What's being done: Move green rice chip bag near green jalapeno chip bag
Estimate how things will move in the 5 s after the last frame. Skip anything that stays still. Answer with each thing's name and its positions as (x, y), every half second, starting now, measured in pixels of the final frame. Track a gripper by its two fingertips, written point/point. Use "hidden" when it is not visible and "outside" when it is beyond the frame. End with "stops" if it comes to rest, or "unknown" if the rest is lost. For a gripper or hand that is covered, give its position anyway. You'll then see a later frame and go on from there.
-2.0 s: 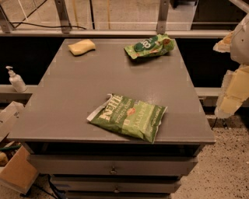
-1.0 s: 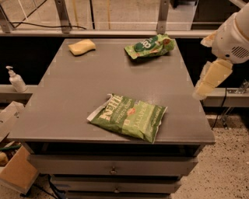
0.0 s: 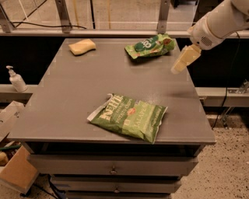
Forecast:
green rice chip bag: (150, 47) (150, 47) (150, 47) (150, 47) (150, 47) (150, 46) (149, 46) (147, 45) (144, 42) stops
robot gripper with yellow fingers: (174, 72)/(188, 31) (166, 64)/(183, 30) (159, 59)/(177, 30) (158, 62)/(175, 35) (155, 62)/(171, 37) (152, 58)/(167, 37) (152, 51)/(163, 37) (153, 50)/(161, 40) (160, 47)/(162, 41) (164, 46)/(166, 41) (165, 45)/(167, 41)

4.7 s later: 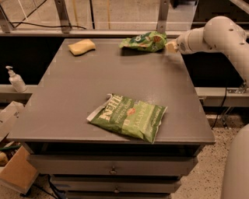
green rice chip bag: (144, 42) (144, 42) (144, 42) (145, 41) (145, 41) (146, 41) (146, 41) (142, 41) (135, 40) (137, 41) (140, 39)
robot gripper with yellow fingers: (166, 46)/(167, 42) (165, 45)/(167, 41) (163, 44)/(165, 39) (158, 46)/(164, 38) (155, 50)/(166, 36) (153, 53)/(167, 34) (148, 53)/(162, 33) (145, 50)/(155, 35) (146, 45)/(150, 39) (148, 44)/(150, 39) (151, 41)/(154, 37)

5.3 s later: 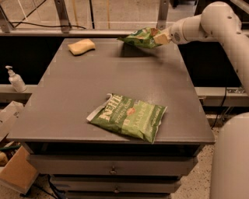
green rice chip bag: (143, 38) (150, 37) (157, 47) (160, 62) (163, 73) (164, 81) (161, 88) (159, 87) stops
robot gripper with yellow fingers: (154, 39)/(157, 35) (164, 38)/(166, 34) (171, 47)/(174, 42) (175, 64)/(178, 58) (179, 77)/(182, 70) (181, 85)/(184, 79) (181, 93)/(184, 86) (177, 94)/(184, 84) (174, 94)/(184, 83) (169, 104)/(193, 76) (171, 108)/(200, 73)

